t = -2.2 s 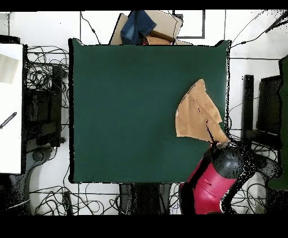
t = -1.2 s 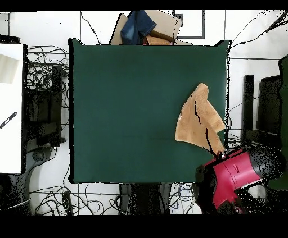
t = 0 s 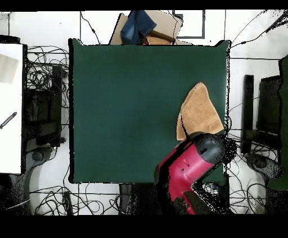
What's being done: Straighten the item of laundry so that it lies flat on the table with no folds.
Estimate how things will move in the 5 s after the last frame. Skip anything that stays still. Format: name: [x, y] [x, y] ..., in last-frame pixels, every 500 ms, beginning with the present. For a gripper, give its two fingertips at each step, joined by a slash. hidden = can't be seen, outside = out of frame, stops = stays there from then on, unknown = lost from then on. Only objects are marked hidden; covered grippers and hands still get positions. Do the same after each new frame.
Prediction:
orange towel: [198, 116] [193, 119] [186, 124] [180, 127] [182, 128] [187, 135] [193, 143] [202, 151] [213, 161] [221, 167] [225, 165]
red and black robot gripper: [190, 144]/[194, 142] [174, 143]/[178, 142] [159, 145]/[162, 145] [154, 150]/[158, 150] [175, 159]/[178, 158] [206, 175]/[210, 172] [217, 181]/[221, 178] [229, 188]/[233, 186] [245, 197]/[249, 195] [256, 200]/[260, 198] [256, 191]/[260, 189]

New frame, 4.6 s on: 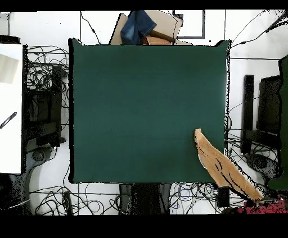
orange towel: [223, 168] [226, 164] [225, 159] [221, 153] [219, 153] [213, 158] [205, 162] [201, 161] [200, 160] [196, 160] [189, 159]
red and black robot gripper: [258, 201]/[262, 198] [256, 188]/[259, 186] [251, 174]/[255, 172] [230, 157]/[233, 157] [207, 152]/[209, 153] [190, 154]/[193, 156] [178, 157]/[180, 159] [173, 157]/[175, 159] [171, 152]/[173, 154] [168, 145]/[170, 146] [161, 136]/[164, 138]

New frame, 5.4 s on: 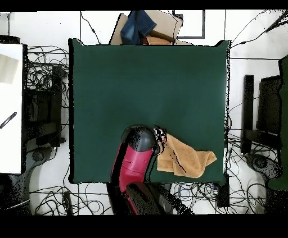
orange towel: [183, 157] [178, 155] [174, 152] [170, 148] [169, 146] [167, 145] [165, 143] [165, 142] [164, 141] [163, 140] [162, 137]
red and black robot gripper: [156, 129]/[158, 131] [150, 126]/[152, 128] [143, 124]/[146, 126] [138, 122]/[141, 124] [135, 121]/[137, 122] [133, 120]/[136, 121] [130, 119]/[133, 120] [130, 116]/[133, 118] [129, 116]/[132, 118] [130, 114]/[133, 115] [128, 111]/[134, 113]

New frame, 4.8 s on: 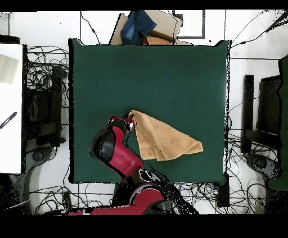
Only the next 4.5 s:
red and black robot gripper: [130, 111]/[133, 112] [124, 110]/[136, 113] [125, 109]/[137, 112] [149, 124]/[162, 127] [157, 136]/[170, 138] [151, 143]/[163, 144] [148, 149]/[160, 149] [152, 151]/[164, 152] [150, 155]/[162, 156] [148, 156]/[160, 156]

